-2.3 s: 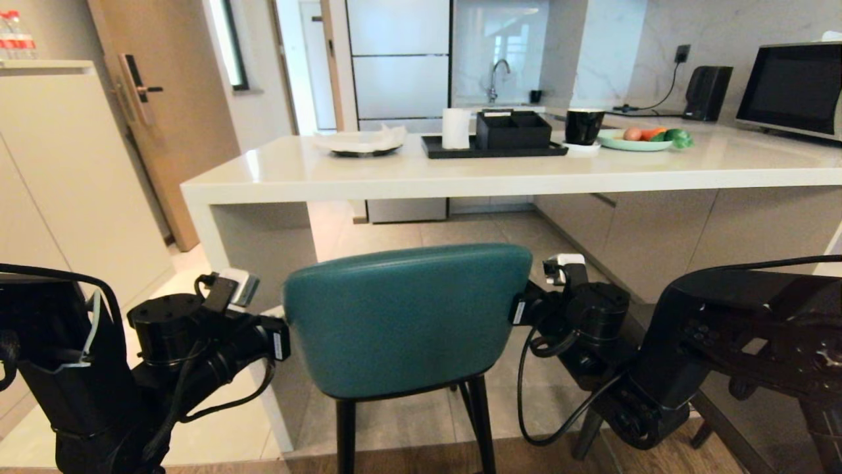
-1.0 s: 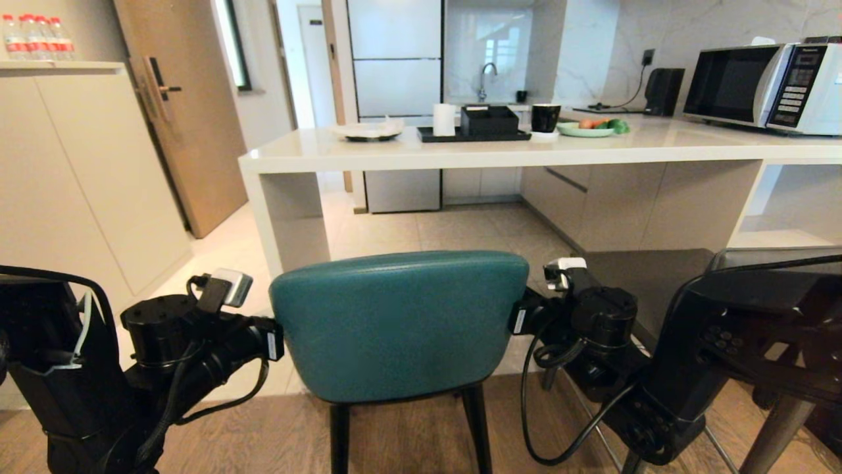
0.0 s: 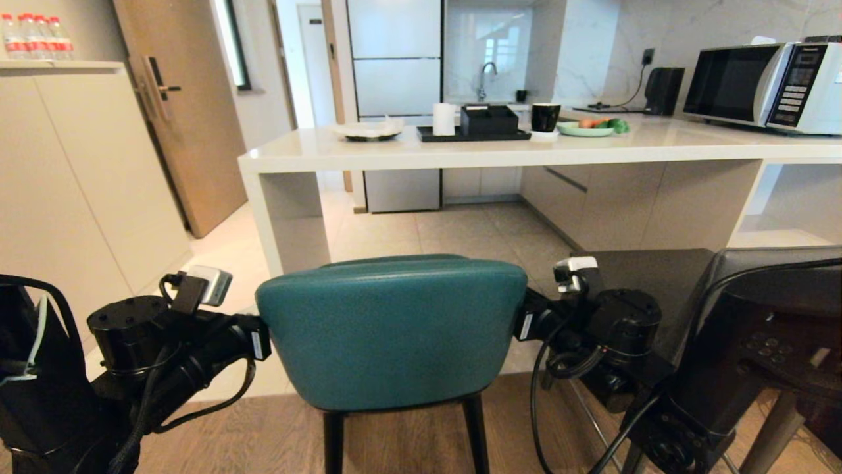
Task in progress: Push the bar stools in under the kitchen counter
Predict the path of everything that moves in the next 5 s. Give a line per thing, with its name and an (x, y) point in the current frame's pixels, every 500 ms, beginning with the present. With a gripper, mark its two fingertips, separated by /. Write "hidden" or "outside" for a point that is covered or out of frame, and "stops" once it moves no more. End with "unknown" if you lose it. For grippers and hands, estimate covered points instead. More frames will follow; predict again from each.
robot's left gripper: (285, 295)/(287, 296) (240, 306)/(242, 306) (183, 267)/(185, 267) (91, 234)/(93, 234) outside outside outside outside outside outside outside
robot's right gripper: (510, 281)/(511, 281) (559, 277)/(560, 277) (643, 222)/(644, 222) (831, 139)/(833, 139) outside outside outside outside outside outside outside

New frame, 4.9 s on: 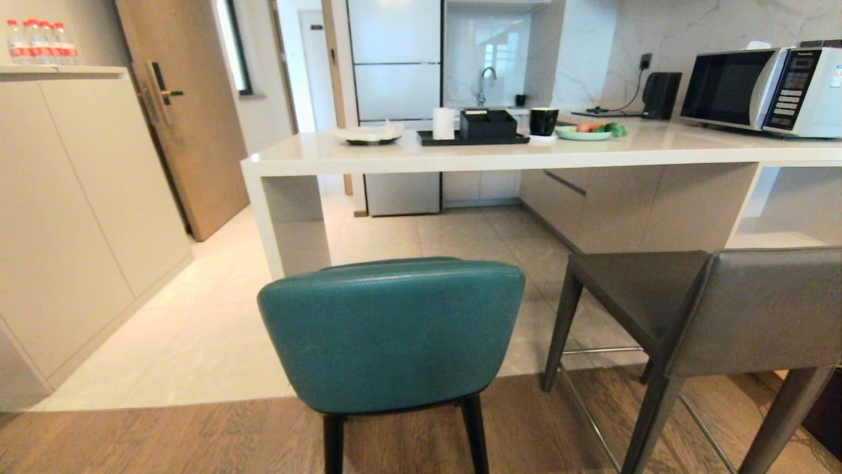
teal bar stool: (393, 355) (387, 355) (329, 355) (273, 355) (220, 355) (176, 355) (144, 355) (121, 354) (111, 353) (93, 364) (84, 370)
gray bar stool: (705, 340) (700, 340) (674, 342) (642, 344) (606, 347) (561, 349) (518, 350) (475, 350) (454, 350) (456, 361) (458, 367)

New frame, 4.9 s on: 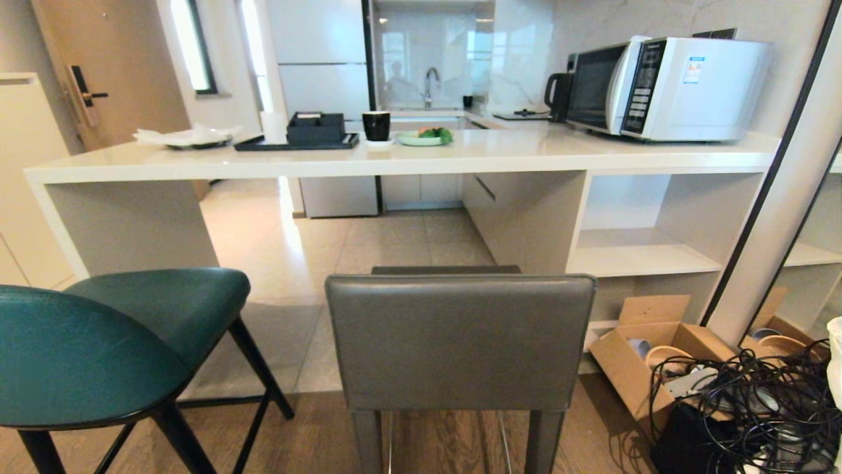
gray bar stool: (458, 367) (458, 367) (458, 367) (458, 367) (458, 367) (458, 364) (455, 355) (455, 351) (454, 346) (449, 351) (445, 350)
robot's left gripper: outside (9, 450)/(13, 451) (201, 304)/(204, 304) (307, 293)/(309, 293) (329, 302)/(331, 303) (346, 298)/(348, 298) (357, 285)/(359, 286) (359, 283)/(361, 284) (364, 258)/(366, 258) (354, 275)/(356, 275) (351, 302)/(353, 302)
robot's right gripper: outside outside (706, 301)/(707, 300) (631, 268)/(632, 268) (597, 282)/(598, 281) (564, 276)/(565, 276) (551, 256)/(552, 255) (554, 258)/(555, 258) (554, 263)/(555, 263) (547, 262)/(548, 262) (536, 236)/(538, 236)

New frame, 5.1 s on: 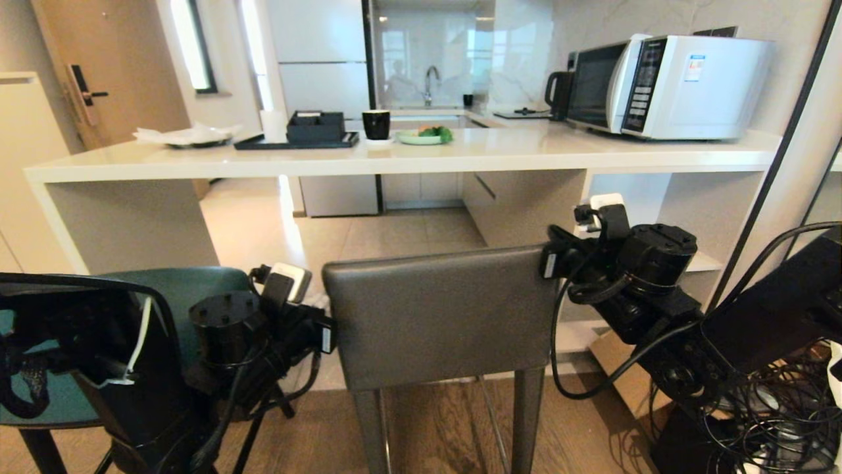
gray bar stool: (445, 349) (468, 350) (477, 348) (480, 346) (478, 347) (468, 349) (458, 351) (457, 348) (448, 345) stops
robot's left gripper: (356, 299)/(358, 300) (369, 285)/(371, 286) (349, 287)/(351, 288) (364, 296)/(366, 296) (363, 310)/(365, 310) (381, 309)/(383, 310) (356, 300)/(358, 300) (354, 278)/(356, 278) (339, 269)/(341, 269) (339, 288)/(341, 288) (356, 298)/(358, 299)
robot's right gripper: (531, 223)/(532, 223) (530, 230)/(531, 229) (590, 194)/(591, 194) (638, 201)/(639, 201) (618, 230)/(618, 230) (589, 251)/(590, 251) (561, 261)/(561, 261) (554, 263)/(554, 263) (549, 266)/(550, 266) (542, 264)/(543, 264) (537, 252)/(538, 251)

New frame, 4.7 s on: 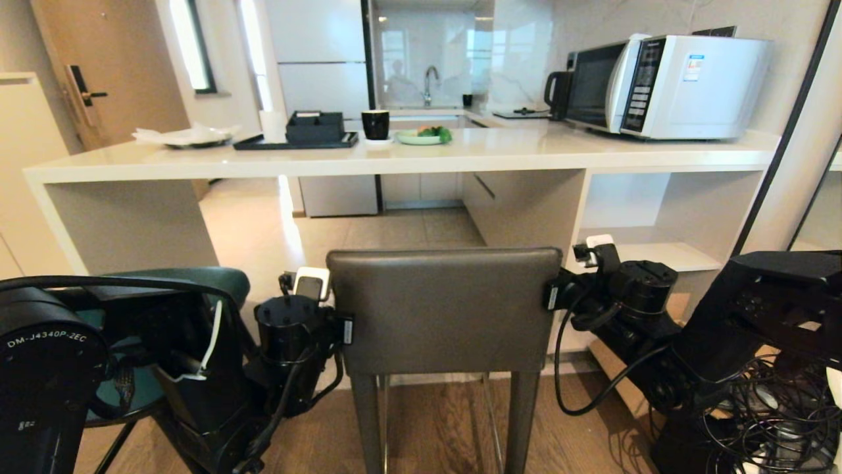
teal bar stool: (84, 370) (84, 370) (84, 370) (84, 370) (84, 370) (82, 374) (74, 394) (65, 413) (57, 431) (54, 436) (50, 441)
robot's left gripper: (343, 293)/(344, 293) (361, 300)/(363, 300) (357, 281)/(358, 282) (353, 273)/(355, 273) (350, 275)/(352, 275) (350, 276)/(352, 276) (351, 276)/(353, 276) (352, 276)/(354, 276) (355, 275)/(357, 275) (355, 271)/(357, 271) (337, 260)/(338, 260)
robot's right gripper: (538, 260)/(539, 260) (538, 253)/(539, 253) (543, 268)/(544, 268) (542, 273)/(543, 272) (539, 265)/(540, 265) (541, 261)/(542, 261) (541, 259)/(542, 259) (541, 258)/(542, 258) (542, 259)/(542, 258) (542, 258)/(543, 257) (556, 255)/(557, 255)

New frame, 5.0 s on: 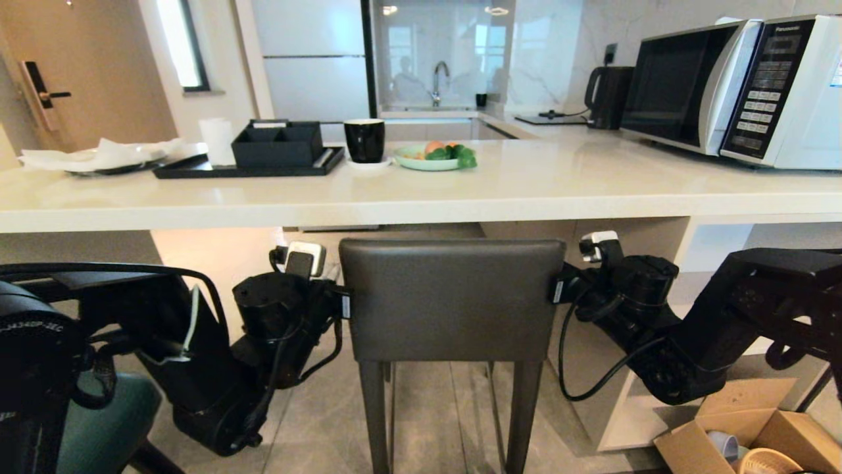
teal bar stool: (50, 441) (50, 441) (50, 441) (50, 441) (50, 441) (50, 441) (50, 441) (50, 441) (50, 441) (57, 433) (68, 420)
gray bar stool: (451, 337) (451, 337) (451, 337) (451, 337) (451, 337) (451, 337) (451, 337) (451, 337) (451, 337) (448, 327) (443, 311)
robot's left gripper: (337, 260)/(338, 260) (298, 289)/(300, 289) (246, 281)/(248, 281) (34, 251)/(38, 251) outside outside outside stops
robot's right gripper: (556, 255)/(557, 255) (588, 257)/(589, 257) (646, 226)/(647, 226) (828, 225)/(830, 225) outside outside outside stops

